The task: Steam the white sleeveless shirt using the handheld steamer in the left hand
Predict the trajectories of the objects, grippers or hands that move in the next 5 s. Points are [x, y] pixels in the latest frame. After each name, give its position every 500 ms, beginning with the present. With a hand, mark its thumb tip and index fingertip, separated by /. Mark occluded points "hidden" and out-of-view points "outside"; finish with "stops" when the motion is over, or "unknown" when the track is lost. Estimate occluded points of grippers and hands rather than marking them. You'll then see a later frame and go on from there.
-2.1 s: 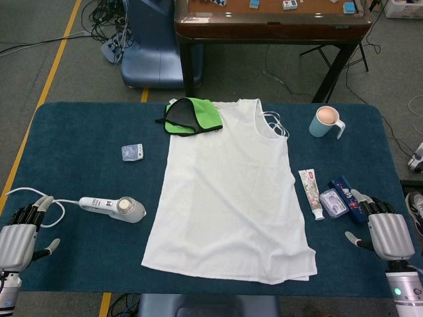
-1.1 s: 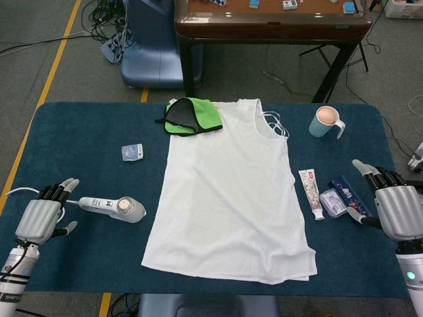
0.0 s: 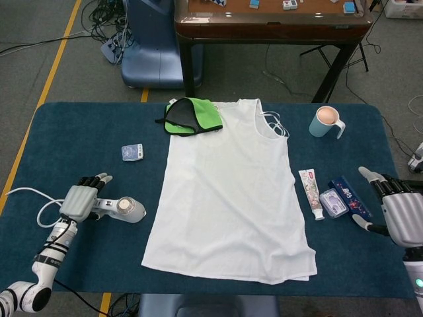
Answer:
white handheld steamer: [116, 209] [118, 207] [125, 205] [128, 204] [129, 204] [132, 198] [139, 193] [167, 204] [187, 207] [189, 204] [180, 203]
left robot hand: [104, 212]/[111, 177] [111, 211]/[119, 184] [117, 211]/[123, 193] [121, 209]/[124, 194] [122, 209]/[124, 195] [123, 205]/[124, 188] [129, 199]/[130, 182] [155, 207]/[159, 191] [178, 210]/[182, 193] [181, 206]/[184, 190] [171, 207]/[175, 189]
right robot hand: [354, 215]/[360, 168] [357, 216]/[363, 169] [358, 218]/[364, 172] [360, 219]/[365, 178] [359, 220]/[363, 181] [349, 224]/[350, 186] [330, 231]/[326, 195] [299, 244]/[286, 214] [282, 249]/[264, 224] [276, 262]/[257, 229] [273, 267]/[254, 234]

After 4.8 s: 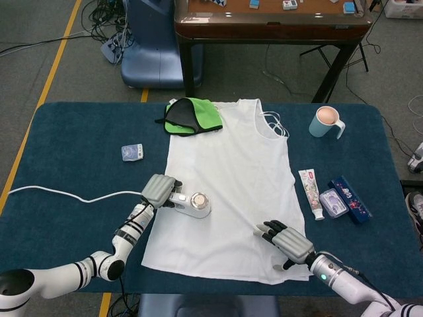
white handheld steamer: [185, 203] [171, 204] [179, 201] [189, 190] [178, 176] [167, 178] [174, 197] [189, 206] [188, 208] [178, 195] [173, 184]
left robot hand: [176, 206]/[181, 189] [163, 207]/[167, 190] [171, 204]/[175, 187] [181, 193]/[185, 176] [171, 179]/[174, 162] [160, 181]/[164, 164] [167, 200]/[171, 183] [180, 207]/[186, 191] [180, 210]/[185, 193] [170, 198]/[174, 181] [164, 189]/[165, 172]

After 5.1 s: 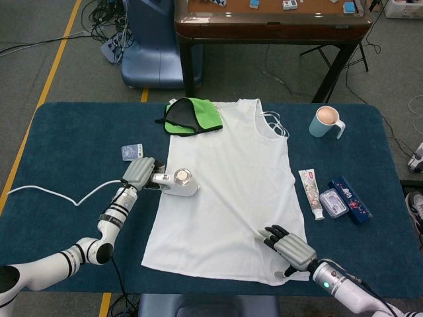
white handheld steamer: [172, 182] [184, 202] [181, 190] [178, 184] [184, 199] [185, 217] [178, 229] [170, 240] [151, 227] [122, 199] [115, 199]
left robot hand: [163, 188]/[163, 171] [175, 205]/[178, 188] [172, 193]/[174, 176] [171, 188]/[172, 172] [175, 202]/[179, 185] [175, 219]/[180, 202] [168, 230]/[173, 214] [160, 241]/[167, 225] [141, 230]/[147, 212] [110, 205]/[111, 186] [106, 204]/[105, 186]
right robot hand: [275, 273]/[254, 237] [276, 275]/[256, 238] [277, 274]/[257, 237] [277, 274]/[257, 237] [277, 275]/[256, 238] [278, 277]/[258, 240] [278, 277]/[258, 240] [278, 279]/[258, 241] [277, 264]/[257, 223] [287, 241]/[271, 196] [293, 241]/[279, 195]

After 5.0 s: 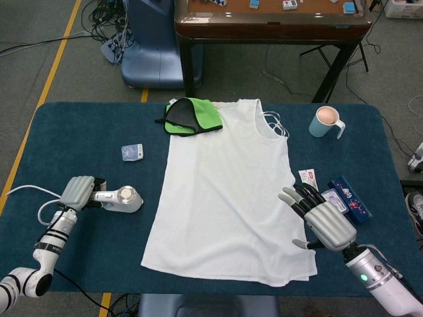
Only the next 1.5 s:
white handheld steamer: [115, 199] [119, 203] [120, 206] [124, 208]
left robot hand: [106, 204]/[105, 186] [109, 207]/[116, 180] [115, 213]/[112, 172] [113, 216]/[108, 180]

